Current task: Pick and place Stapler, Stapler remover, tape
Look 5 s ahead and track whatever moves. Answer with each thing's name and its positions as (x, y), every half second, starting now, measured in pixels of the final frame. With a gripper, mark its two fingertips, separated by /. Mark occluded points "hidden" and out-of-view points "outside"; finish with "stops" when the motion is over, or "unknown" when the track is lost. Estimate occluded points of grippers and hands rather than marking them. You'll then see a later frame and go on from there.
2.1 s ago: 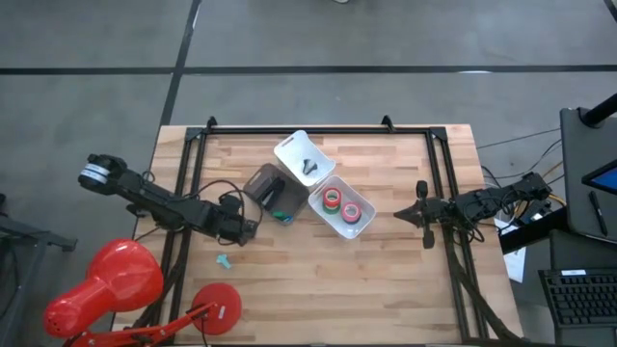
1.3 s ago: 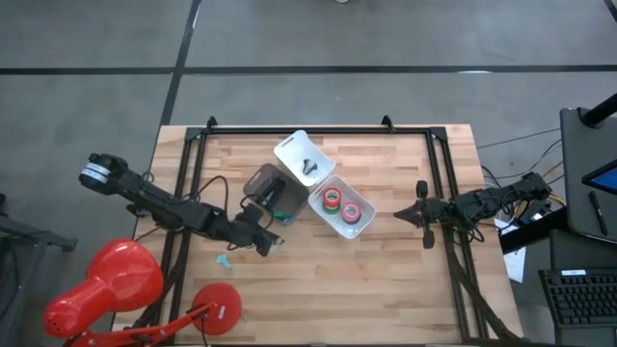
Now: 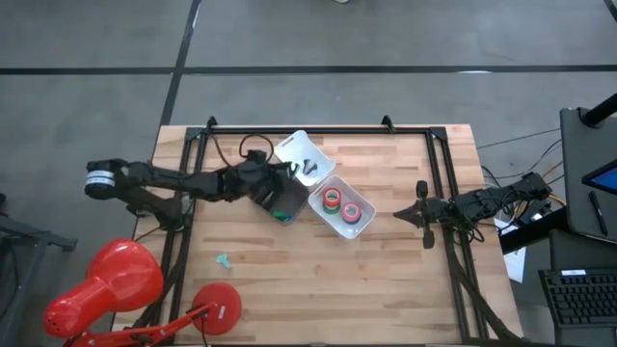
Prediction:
robot's left gripper: (286, 162)/(286, 162) (296, 155)/(297, 155) (300, 158)/(301, 158) (309, 182)/(310, 183) (283, 246)/(284, 247) (248, 258)/(248, 258) (230, 246)/(234, 256) (222, 247)/(226, 257) (223, 253)/(227, 263) (222, 260)/(225, 266) (224, 262)/(224, 263)

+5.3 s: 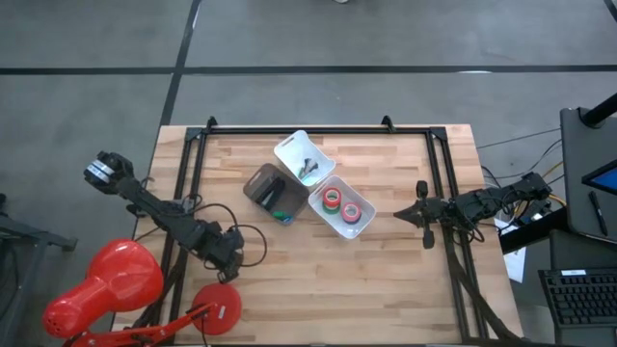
turquoise plastic bolt: hidden hidden hidden hidden hidden hidden hidden (255, 248) (268, 230) (281, 213) (293, 196)
robot's left gripper: (230, 260)/(230, 260) (234, 264)/(235, 265) (227, 266)/(232, 274) (227, 264)/(231, 271) (226, 265)/(230, 271) (227, 266)/(228, 268) (235, 267)/(235, 267) (251, 255)/(251, 255) (261, 241)/(261, 241) (288, 203)/(288, 203) (302, 165)/(302, 165)

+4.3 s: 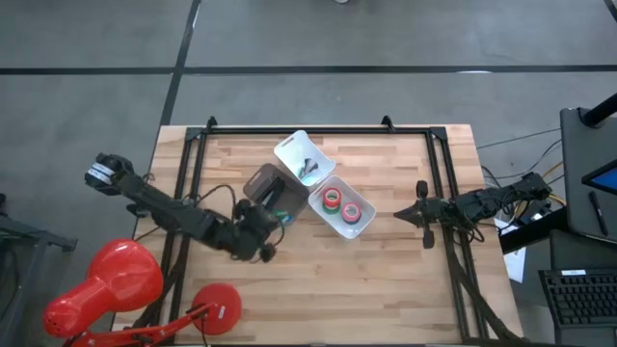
turquoise plastic bolt: (276, 220) (288, 203) (301, 186) (308, 176) stops
robot's left gripper: (277, 224)/(277, 224) (295, 174)/(295, 174) (303, 164)/(304, 165) (305, 170)/(306, 171) (276, 211)/(276, 212) (245, 211)/(245, 211) (235, 207)/(235, 208) stops

